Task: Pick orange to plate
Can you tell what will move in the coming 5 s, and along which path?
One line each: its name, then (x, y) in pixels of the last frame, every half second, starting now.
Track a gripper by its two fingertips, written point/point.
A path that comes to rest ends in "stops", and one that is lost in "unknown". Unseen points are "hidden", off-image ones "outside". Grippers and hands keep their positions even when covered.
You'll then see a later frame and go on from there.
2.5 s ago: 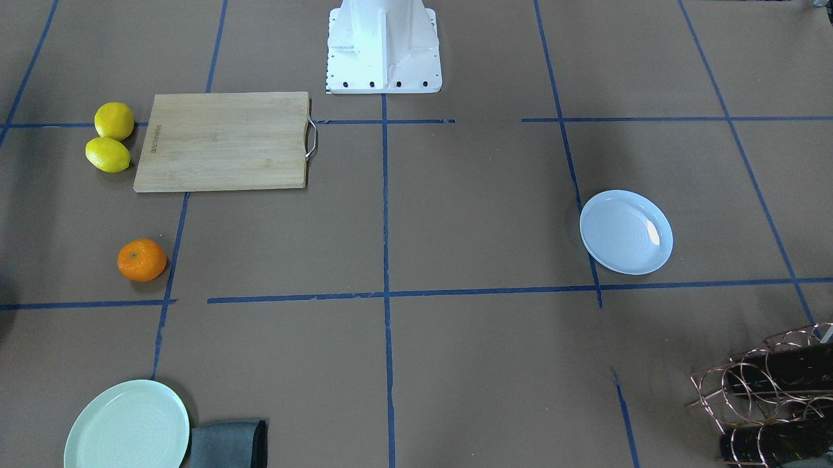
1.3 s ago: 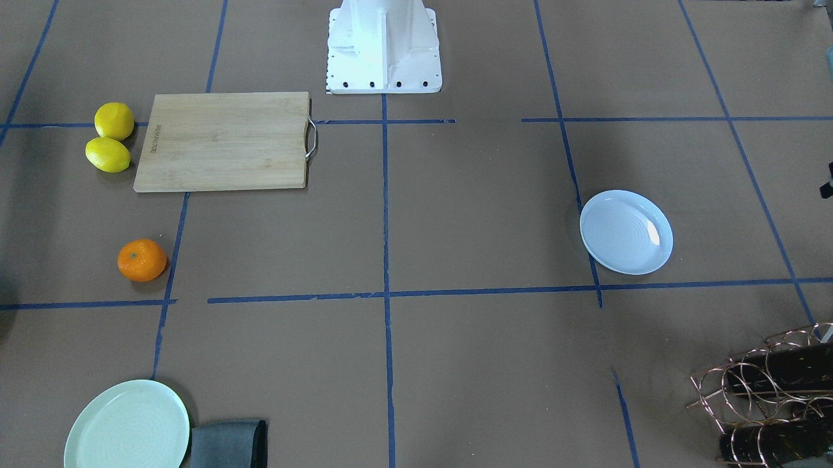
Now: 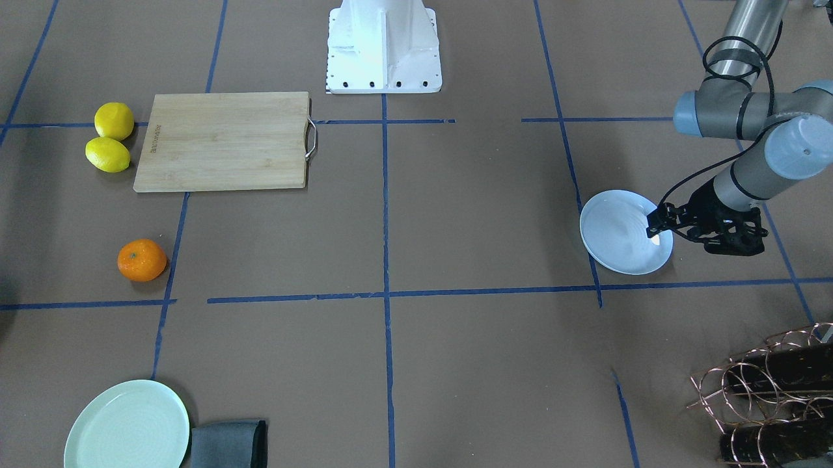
pale blue plate: (626, 231) (626, 231) (613, 230) (551, 225) (489, 219) (442, 221) (398, 223) (375, 225) stops
robot's left gripper: (687, 237)/(649, 234) (682, 237)/(652, 235) (664, 237)/(660, 237) (645, 232)/(644, 232) (556, 226)/(555, 226) (446, 214)/(445, 214) (422, 219)/(421, 219) (435, 215)/(413, 212) (451, 214)/(412, 207) stops
robot's right gripper: outside outside outside outside outside outside outside (20, 187)/outside (110, 220)/(57, 225) (149, 245)/(96, 246) (163, 258)/(113, 260)

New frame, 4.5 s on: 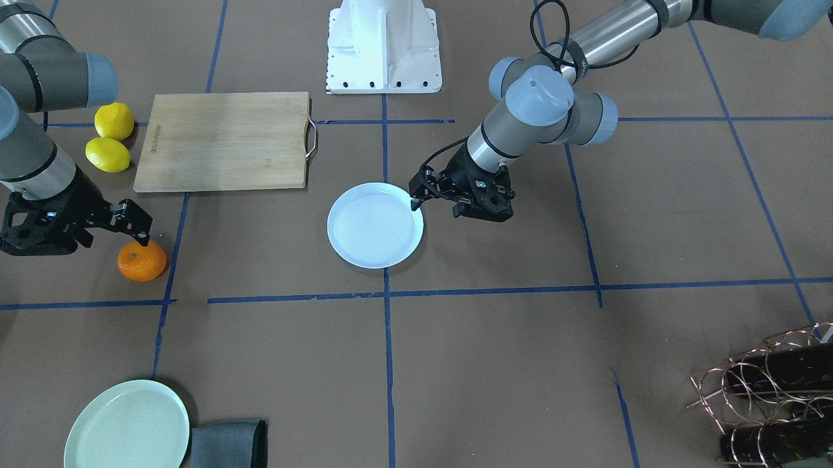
orange: (142, 260) (142, 260) (142, 260) (142, 260) (176, 253) (255, 237) (334, 221) (367, 219) (371, 221) stops
robot's left gripper: (452, 213)/(414, 206) (454, 214)/(414, 207) (454, 213)/(413, 205) (483, 211)/(442, 203) (538, 212)/(496, 202) (602, 216)/(559, 203) (631, 219)/(587, 205) (632, 219)/(587, 205) (631, 219)/(587, 205) (632, 219)/(588, 205) (658, 221)/(613, 203)
robot's right gripper: (146, 243)/(94, 244) (162, 257)/(113, 259) (164, 265)/(116, 267) (166, 263)/(120, 265) (177, 255)/(140, 257) (267, 238)/(232, 238) (364, 223)/(329, 223) (387, 224)/(353, 223) (390, 227)/(356, 226) (395, 224)/(353, 223) (362, 193)/(316, 193)

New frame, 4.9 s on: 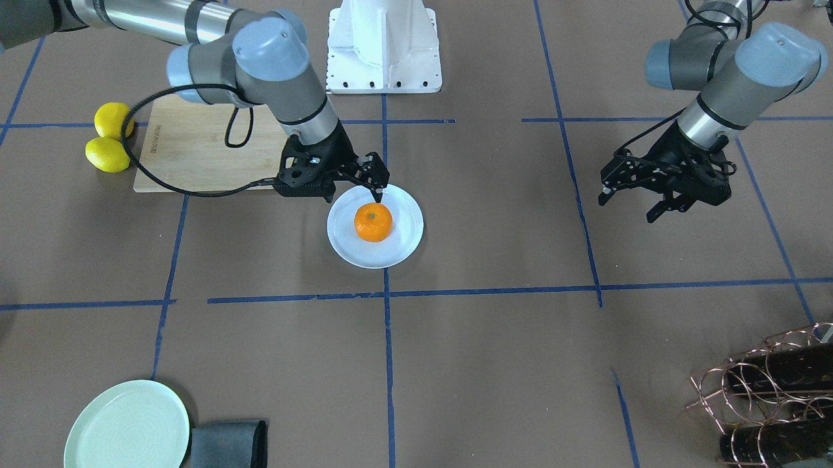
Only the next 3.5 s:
robot's left gripper: (647, 219)/(603, 203) (727, 231)/(678, 209) outside/(793, 206) outside/(830, 180) outside/(825, 167) outside/(831, 166) outside outside
robot's right gripper: (378, 201)/(333, 201) (231, 190)/(182, 191) (48, 197)/outside outside outside outside outside outside

